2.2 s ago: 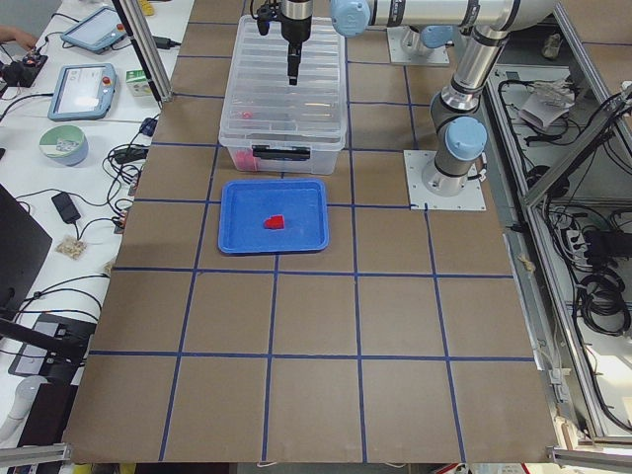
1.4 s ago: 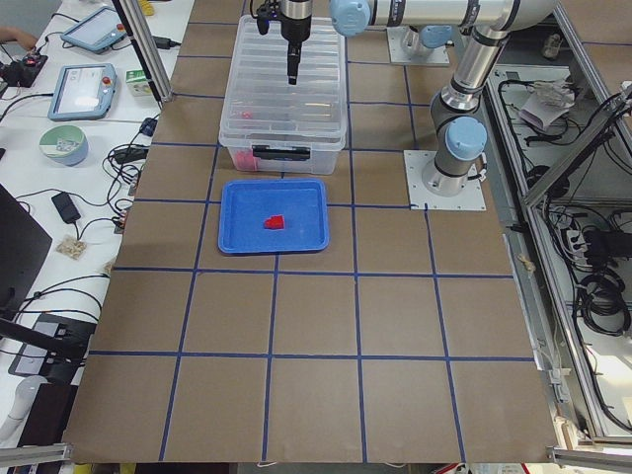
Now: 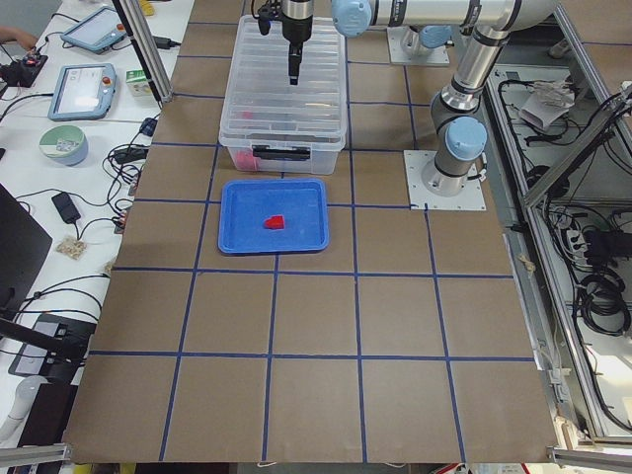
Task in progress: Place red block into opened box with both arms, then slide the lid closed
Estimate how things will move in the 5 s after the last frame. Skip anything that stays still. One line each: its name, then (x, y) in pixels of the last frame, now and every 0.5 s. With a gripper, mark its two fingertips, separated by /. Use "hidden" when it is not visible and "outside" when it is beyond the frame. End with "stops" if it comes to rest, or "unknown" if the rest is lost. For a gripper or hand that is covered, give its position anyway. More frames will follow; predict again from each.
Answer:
clear plastic lid: (286, 78) (286, 70) (287, 62) (287, 56) (286, 50) (285, 44) stops
robot's right gripper: (292, 25)/(292, 10) (292, 24)/(292, 8) (289, 20)/(290, 4) (289, 14)/outside (290, 7)/outside outside outside (293, 1)/outside (293, 1)/outside outside outside

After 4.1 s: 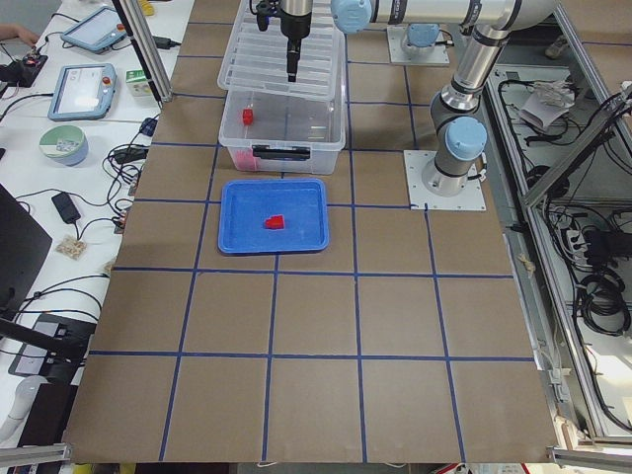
red block: (275, 222) (275, 222) (275, 222) (275, 222) (275, 222) (275, 222) (272, 211) (266, 187) (260, 162) (268, 150) (276, 138)
robot's left gripper: (292, 82)/(294, 62) (292, 82)/(294, 62) (293, 115)/(292, 93) (290, 193)/(288, 168) (284, 230)/(282, 205) (282, 235)/(281, 211) (281, 231)/(281, 215) (276, 220)/(277, 211) (265, 173)/(267, 164) (275, 125)/(276, 117) (285, 128)/(286, 120)

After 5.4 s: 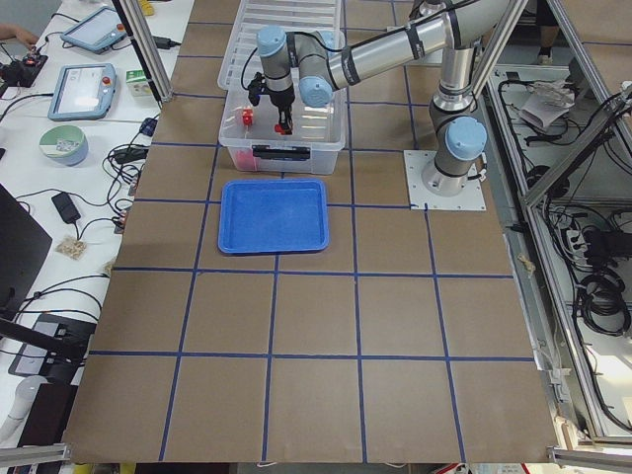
clear plastic lid: (283, 41) (283, 41) (283, 41) (283, 41) (283, 41) (284, 44) (284, 52) (284, 66) (283, 74) stops
robot's left gripper: (289, 134)/(290, 127) (293, 146)/(293, 139) (296, 150)/(296, 141) (283, 132)/(283, 113) (288, 93)/(290, 73) (290, 80)/(291, 60) (293, 79)/(294, 59) stops
robot's right gripper: outside outside outside outside outside outside (293, 3)/outside (288, 13)/(286, 1) (285, 22)/(281, 9) (284, 22)/(280, 10) (279, 2)/outside

